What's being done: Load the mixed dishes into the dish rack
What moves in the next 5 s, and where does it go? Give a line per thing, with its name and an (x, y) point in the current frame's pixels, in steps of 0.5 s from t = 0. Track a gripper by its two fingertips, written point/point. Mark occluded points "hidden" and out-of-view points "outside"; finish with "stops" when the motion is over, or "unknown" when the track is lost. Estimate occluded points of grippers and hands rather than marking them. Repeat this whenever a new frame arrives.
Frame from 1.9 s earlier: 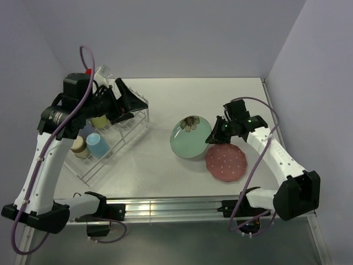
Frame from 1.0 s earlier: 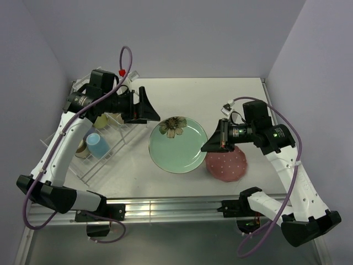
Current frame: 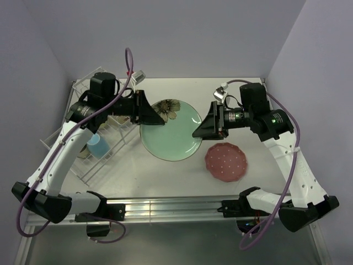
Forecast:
green flower plate: (171, 130) (133, 96) (106, 86) (106, 85) (108, 84) (110, 83) (108, 87) (107, 88) (104, 87) (100, 85) (99, 80)
robot's left gripper: (163, 123)/(164, 122) (122, 92)/(124, 92) (95, 82)/(98, 83) (99, 75)/(102, 77) (100, 76)/(102, 78) (98, 79)/(101, 80) (97, 84)/(100, 85) (96, 87)/(99, 87) (92, 86)/(95, 86) (88, 84)/(91, 84) (78, 76)/(82, 76)
robot's right gripper: (193, 134)/(196, 137) (196, 132)/(211, 136) (200, 141)/(216, 144) (202, 144)/(218, 147) (201, 144)/(217, 147) (200, 144)/(216, 147) (200, 145)/(216, 148) stops

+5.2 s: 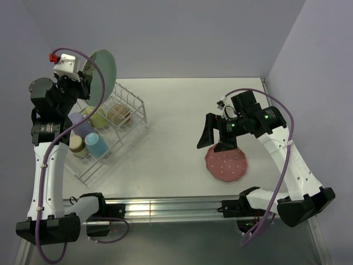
green flower plate: (99, 78) (104, 83) (108, 87) (111, 91) stops
robot's left gripper: (87, 75)/(91, 76) (96, 80)/(99, 82) (98, 82)/(101, 84) (100, 86)/(103, 88) (93, 86)/(105, 91) (82, 85)/(103, 91) (79, 85)/(101, 89) (81, 78)/(103, 85) (41, 35)/(71, 38) (138, 36)/(152, 31) (165, 73)/(180, 72)
robot's right gripper: (198, 146)/(214, 150) (198, 146)/(214, 150) (198, 146)/(214, 150) (198, 147)/(214, 151) (197, 147)/(213, 151) (197, 147)/(213, 151) (196, 145)/(214, 150) (196, 143)/(213, 149) (197, 140)/(214, 146) (217, 151)/(231, 165) (221, 168)/(233, 183)

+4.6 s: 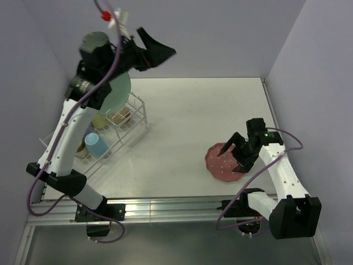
pink polka-dot plate: (226, 162) (226, 162) (225, 161) (219, 142) (212, 126) (204, 125) (201, 118) (180, 100) (149, 85) (132, 96) (121, 94)
robot's left gripper: (159, 54)/(173, 49) (162, 74)/(176, 74) (162, 79)/(176, 80) (161, 75)/(177, 74) (182, 103)/(198, 100) (178, 116)/(194, 114) (190, 121)/(195, 120) (184, 105)/(187, 106) (130, 81)/(135, 84) (121, 97)/(126, 101) (103, 90)/(108, 93)
robot's right gripper: (219, 155)/(233, 170) (220, 169)/(232, 184) (225, 170)/(233, 182) (228, 164)/(228, 164) (227, 136)/(227, 136) (221, 135)/(221, 135) (219, 131)/(219, 131) (214, 111)/(225, 124) (214, 116)/(225, 129) (207, 118)/(219, 131) (206, 117)/(217, 129)

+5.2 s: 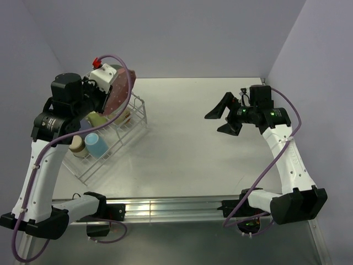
pink polka-dot plate: (117, 92) (120, 97) (120, 100) (120, 99) (126, 97) (123, 98) (125, 99) (127, 99) (129, 98) stops
robot's left gripper: (105, 91)/(109, 94) (107, 95)/(112, 98) (109, 98)/(114, 101) (110, 97)/(114, 101) (105, 88)/(118, 96) (102, 88)/(117, 97) (98, 87)/(119, 100) (99, 90)/(121, 103) (103, 94)/(123, 107) (106, 98)/(126, 110) (108, 100)/(128, 112)

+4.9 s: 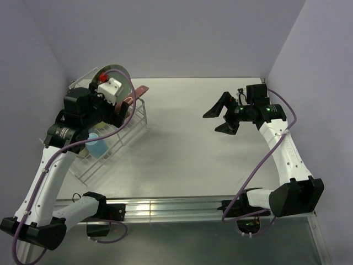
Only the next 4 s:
pink polka-dot plate: (131, 99) (130, 99) (124, 99) (120, 98) (117, 95) stops
robot's left gripper: (108, 100)/(127, 112) (106, 99)/(126, 110) (98, 91)/(120, 100) (93, 86)/(116, 94) (91, 81)/(115, 89) (87, 76)/(112, 84) (84, 75)/(109, 82) (78, 69)/(105, 77) (90, 63)/(116, 70)
robot's right gripper: (204, 116)/(215, 129) (204, 116)/(215, 129) (203, 116)/(214, 129) (203, 116)/(214, 129) (203, 117)/(214, 130) (203, 117)/(214, 130) (203, 117)/(213, 130) (203, 118)/(213, 130) (196, 117)/(209, 127)

